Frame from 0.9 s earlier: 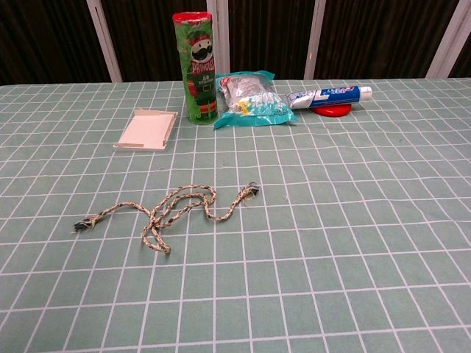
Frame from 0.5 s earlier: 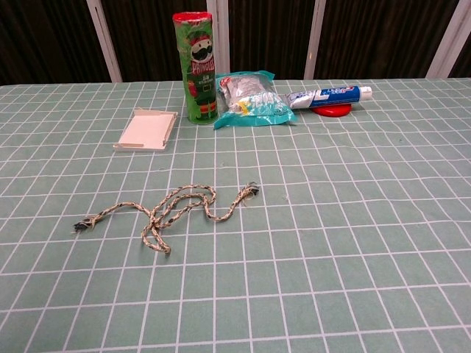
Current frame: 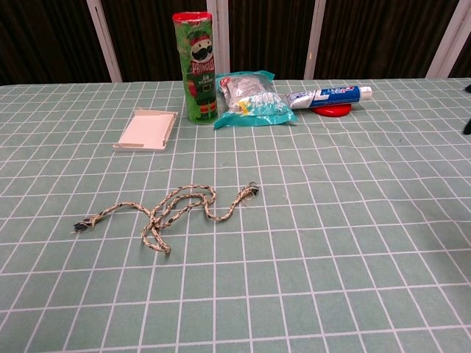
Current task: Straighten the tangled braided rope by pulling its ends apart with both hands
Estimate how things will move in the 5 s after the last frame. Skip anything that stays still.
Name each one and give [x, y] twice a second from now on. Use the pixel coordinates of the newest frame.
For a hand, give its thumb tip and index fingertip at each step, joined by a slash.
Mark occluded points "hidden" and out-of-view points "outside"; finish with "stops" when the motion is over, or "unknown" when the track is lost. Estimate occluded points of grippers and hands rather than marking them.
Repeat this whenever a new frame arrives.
braided rope: [174, 211] [174, 211] [174, 211] [174, 211] [174, 211] [174, 212] [175, 212] [177, 209] [185, 206] [189, 204] [193, 203]
left robot hand: outside outside outside outside outside outside outside outside [31, 181]/[50, 154] [105, 202]/[114, 187] [133, 210]/[141, 198]
right robot hand: [470, 169]/[465, 133] [353, 189]/[339, 160] [290, 192]/[280, 170] [260, 194]/[253, 177] [246, 202]/[242, 187] [241, 207]/[241, 198] [244, 206]/[246, 200] [257, 188]/[259, 182] [280, 174]/[281, 169] [291, 169]/[293, 164] [300, 164]/[302, 159]

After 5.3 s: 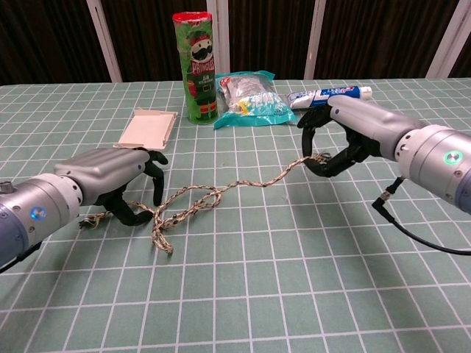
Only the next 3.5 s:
braided rope: [195, 202] [195, 202] [209, 200] [228, 195] [236, 180] [239, 171] [243, 188] [247, 196]
left robot hand: [150, 215]/[157, 204] [152, 215]/[155, 210] [115, 195]/[118, 190] [55, 175]/[57, 170] [16, 177]/[18, 172] [21, 184]/[24, 178] [36, 196]/[44, 182] [32, 204]/[49, 178]
right robot hand: [305, 161]/[307, 156] [308, 160]/[309, 154] [350, 141]/[352, 136] [423, 126]/[424, 121] [469, 132]/[469, 126] outside outside outside

